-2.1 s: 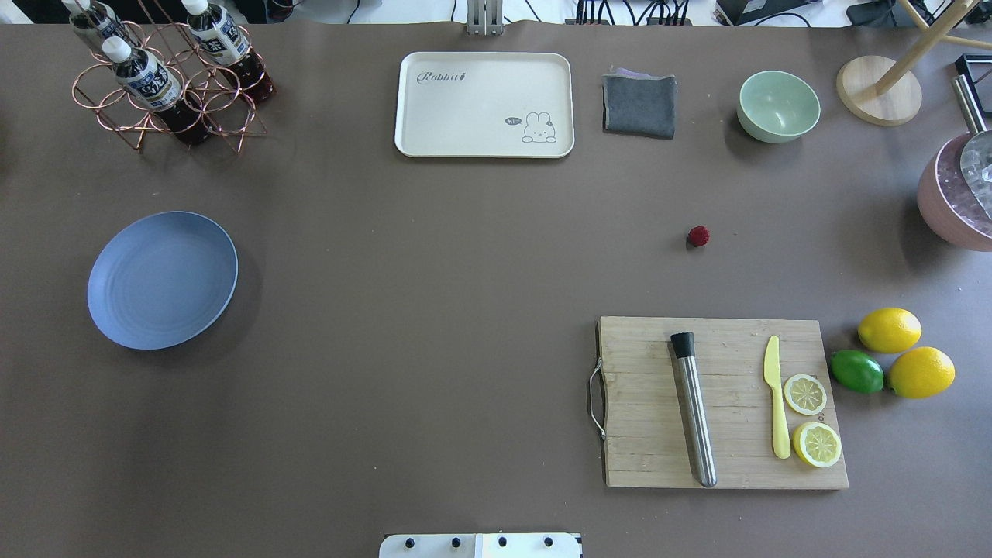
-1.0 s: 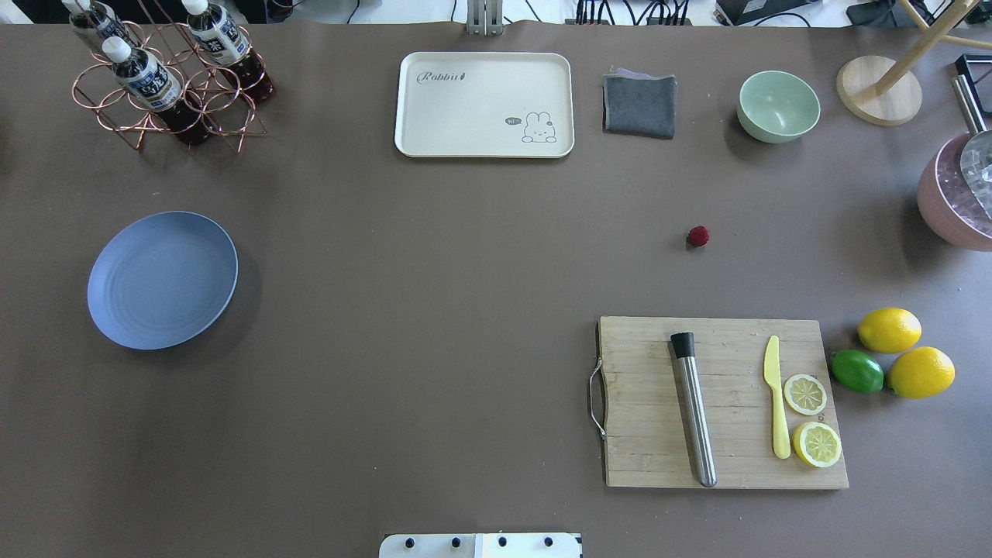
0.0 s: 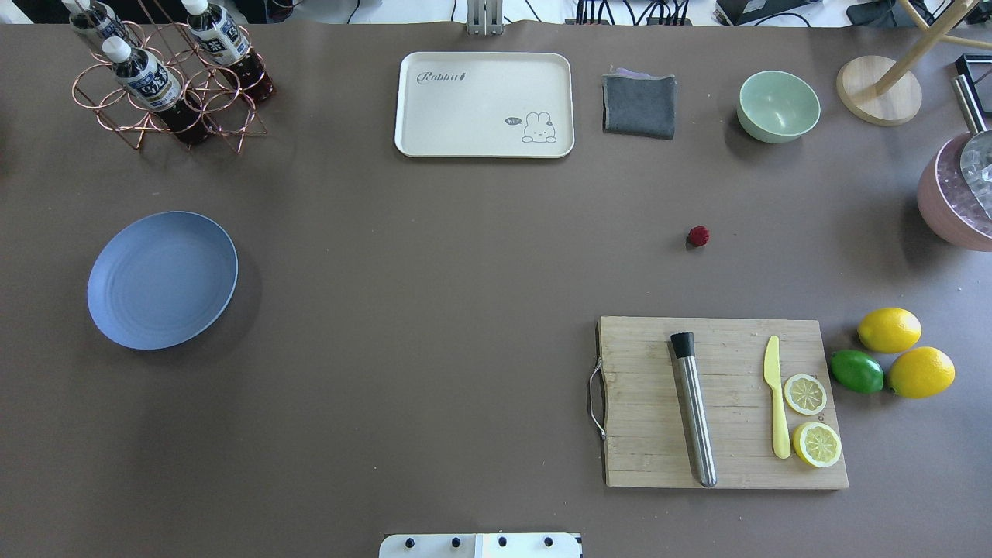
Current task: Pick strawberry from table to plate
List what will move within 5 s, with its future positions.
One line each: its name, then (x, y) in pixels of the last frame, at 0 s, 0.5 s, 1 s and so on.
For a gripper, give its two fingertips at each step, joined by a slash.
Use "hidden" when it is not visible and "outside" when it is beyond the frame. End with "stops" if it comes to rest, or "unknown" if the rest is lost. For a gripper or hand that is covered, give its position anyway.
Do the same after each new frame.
blue plate: (163, 281) (163, 281) (163, 281) (163, 281) (163, 281) (164, 281) (171, 282) (178, 284) (199, 265) (262, 243) (336, 220)
robot's left gripper: outside outside outside (25, 222)/(74, 228) (70, 234)/(115, 237) (86, 243)/(128, 247) (101, 254)/(135, 258) (122, 260)/(137, 262) (143, 254)/(145, 254) (171, 190)/(174, 190) (266, 205)/(268, 205)
robot's right gripper: outside outside outside (941, 149)/outside (875, 158)/(932, 167) (870, 157)/(927, 167) (871, 155)/(929, 165) (873, 155)/(930, 164) (874, 156)/(931, 165) (868, 157)/(925, 166) (814, 158)/(871, 169)

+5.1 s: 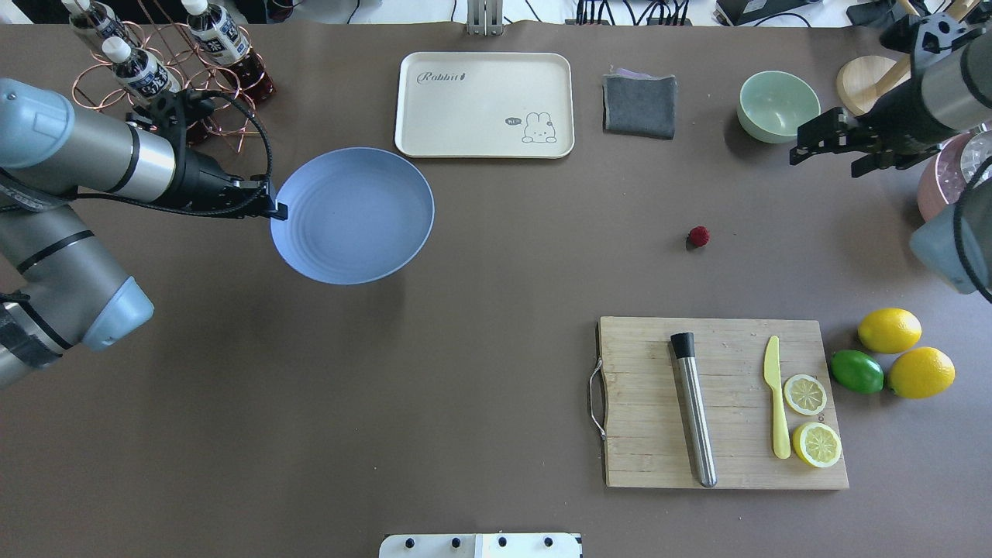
blue plate: (352, 215) (427, 256) (471, 283) (492, 300) (493, 310) stops
red strawberry: (697, 236) (697, 236) (697, 236) (697, 236) (697, 236) (697, 235) (696, 234) (693, 222) (660, 211) (597, 245) (550, 276)
robot's left gripper: (282, 213)/(285, 212) (349, 250)/(352, 250) (407, 285)/(409, 284) (420, 296)/(422, 296) (421, 306)/(423, 306) (418, 306)/(421, 306) (416, 304)/(419, 303) (389, 297)/(422, 292) (317, 231)/(370, 234) (184, 153)/(236, 173) (94, 126)/(148, 147)
robot's right gripper: (791, 160)/(849, 171) (710, 175)/(766, 180) (681, 197)/(736, 198) (678, 216)/(732, 216) (676, 229)/(729, 228) (676, 235)/(726, 234) (684, 237)/(704, 237) (680, 223)/(698, 223) (649, 207)/(668, 208) (581, 237)/(600, 238) (517, 303)/(537, 301)

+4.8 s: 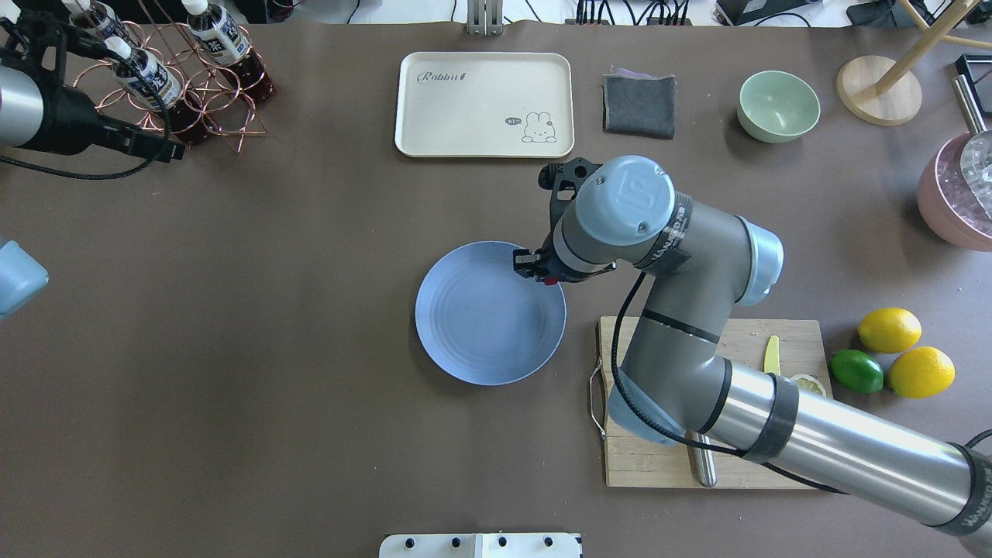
red strawberry: (550, 276) hidden hidden hidden hidden (482, 316) stops
robot's left gripper: (124, 129)/(177, 151) (32, 132)/(85, 155) outside/(24, 157) outside/(9, 158) outside/(8, 158) outside/(10, 156) outside outside outside outside outside
robot's right gripper: (536, 278)/(556, 278) (503, 329)/(523, 327) (489, 331)/(509, 328) (479, 323)/(498, 320) (470, 319)/(496, 316) (456, 300)/(514, 296) (524, 249)/(587, 249) (729, 194)/(793, 184) (905, 163)/(967, 153) outside outside

